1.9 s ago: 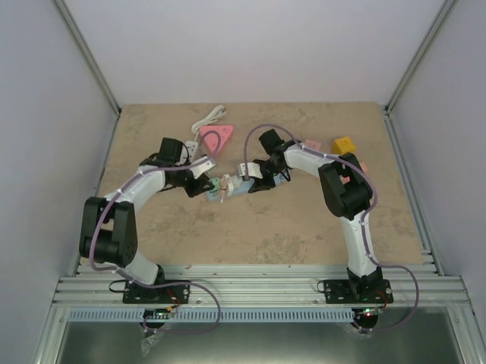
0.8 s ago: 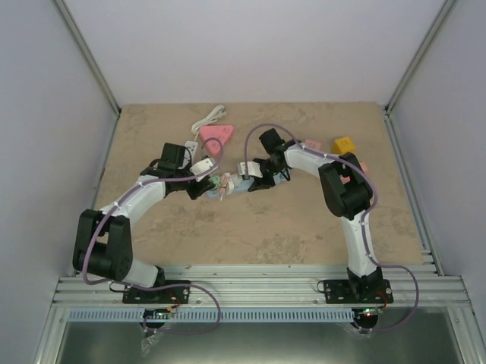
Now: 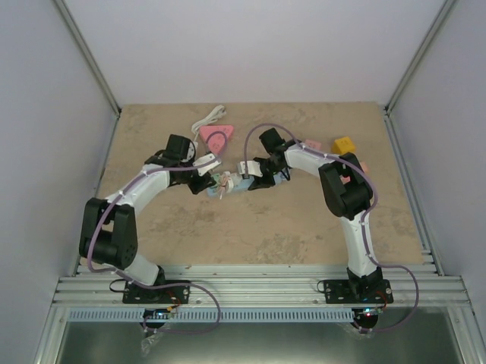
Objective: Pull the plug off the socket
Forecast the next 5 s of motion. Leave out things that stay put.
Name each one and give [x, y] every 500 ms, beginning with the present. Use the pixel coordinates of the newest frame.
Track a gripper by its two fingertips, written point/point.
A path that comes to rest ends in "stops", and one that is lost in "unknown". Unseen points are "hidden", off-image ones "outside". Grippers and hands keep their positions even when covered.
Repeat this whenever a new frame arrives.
green plug: [215, 180] [215, 180] [215, 177] [214, 174] [207, 158] [213, 151] [248, 149] hidden hidden hidden hidden
robot's left gripper: [211, 177]/[214, 183] [209, 178]/[213, 183] [210, 174]/[213, 178] [210, 172]/[214, 178] [200, 154]/[204, 159] [204, 149]/[208, 154] [234, 143]/[238, 149] [284, 156]/[287, 162] [296, 170]/[299, 176] [305, 173]/[308, 180] [304, 175]/[310, 187]
robot's right gripper: [250, 189]/[247, 179] [250, 189]/[247, 178] [251, 188]/[248, 177] [250, 189]/[248, 178] [250, 189]/[248, 178] [256, 196]/[250, 173] [293, 152]/[299, 125] [350, 150]/[373, 134] [359, 146]/[384, 132] [356, 147]/[381, 133] [355, 148]/[379, 133]

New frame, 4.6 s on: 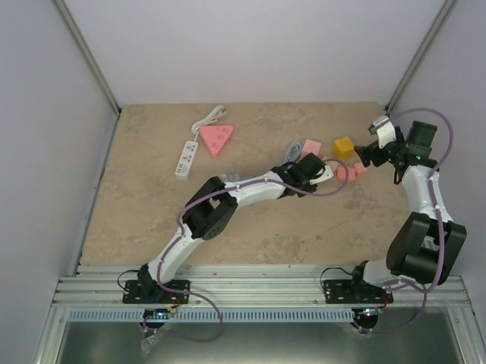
robot's left gripper: [306, 174]/[309, 182] [304, 175]/[310, 189] [302, 170]/[314, 193] [273, 136]/[291, 160] [215, 126]/[238, 145] [192, 138]/[215, 153] [206, 162]/[223, 179] [214, 170]/[227, 189] [220, 176]/[232, 196] [221, 180]/[230, 200] [222, 180]/[229, 199]
robot's right gripper: [356, 148]/[380, 133] [355, 148]/[379, 133] [353, 148]/[377, 133] [343, 151]/[364, 134] [302, 169]/[313, 143] [271, 176]/[271, 148] [257, 185]/[254, 161] [251, 188]/[247, 168] [248, 192]/[245, 180] stops

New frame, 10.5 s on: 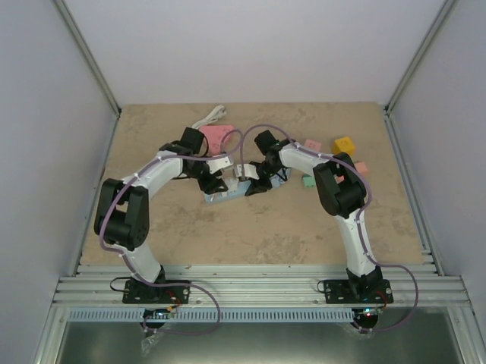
robot's left gripper: [221, 175]/[227, 189] [222, 176]/[228, 190] [222, 174]/[227, 188] [223, 174]/[228, 189] [226, 172]/[229, 180] [218, 163]/[227, 185] [220, 176]/[226, 192] [220, 179]/[225, 193] [219, 179]/[224, 193] stops

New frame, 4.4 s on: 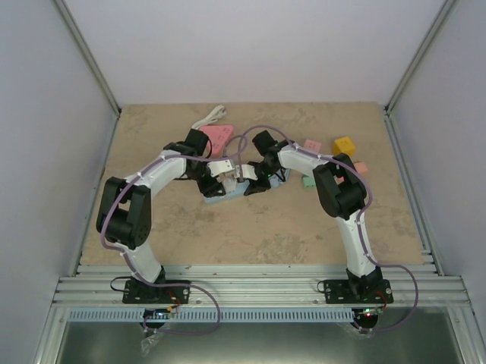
flat white plug adapter: [219, 187] [217, 187] [215, 186] [211, 185] [199, 181] [189, 179] hidden hidden hidden hidden hidden
robot's left gripper: [218, 179]/[223, 193] [216, 178]/[221, 192] [215, 174]/[221, 190] [209, 177]/[215, 193] [197, 177]/[203, 193] [176, 173]/[185, 189] [188, 154]/[197, 171] [254, 161]/[258, 179] [303, 185]/[303, 203] [319, 193]/[316, 212] [327, 184]/[327, 202]
robot's right gripper: [246, 195]/[243, 185] [245, 194]/[242, 184] [243, 195]/[240, 184] [244, 195]/[240, 184] [244, 195]/[240, 184] [244, 196]/[239, 180] [254, 195]/[248, 171] [321, 148]/[335, 126] [360, 138]/[385, 123] [372, 135]/[399, 123] [371, 135]/[398, 123]

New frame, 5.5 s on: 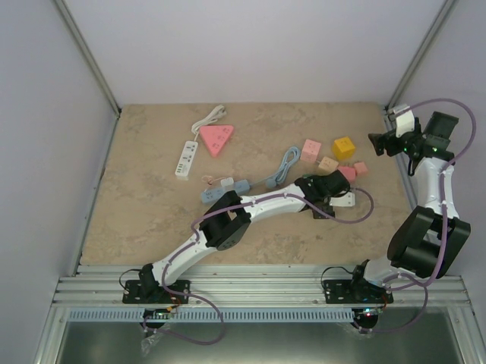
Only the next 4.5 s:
robot's left gripper: [326, 184]/[327, 210] [319, 170]/[325, 198] [268, 133]/[284, 158] [226, 142]/[242, 164] [217, 176]/[229, 197] [213, 183]/[222, 204] [212, 194]/[218, 216] [210, 188]/[218, 208] [209, 186]/[218, 205] [208, 191]/[214, 206]
robot's right gripper: [370, 135]/[396, 123] [369, 136]/[395, 124] [346, 138]/[369, 122] [308, 153]/[319, 129] [270, 163]/[270, 137] [256, 172]/[255, 149] [256, 171]/[255, 149] [253, 170]/[252, 147] [252, 170]/[251, 147] [247, 172]/[244, 150]

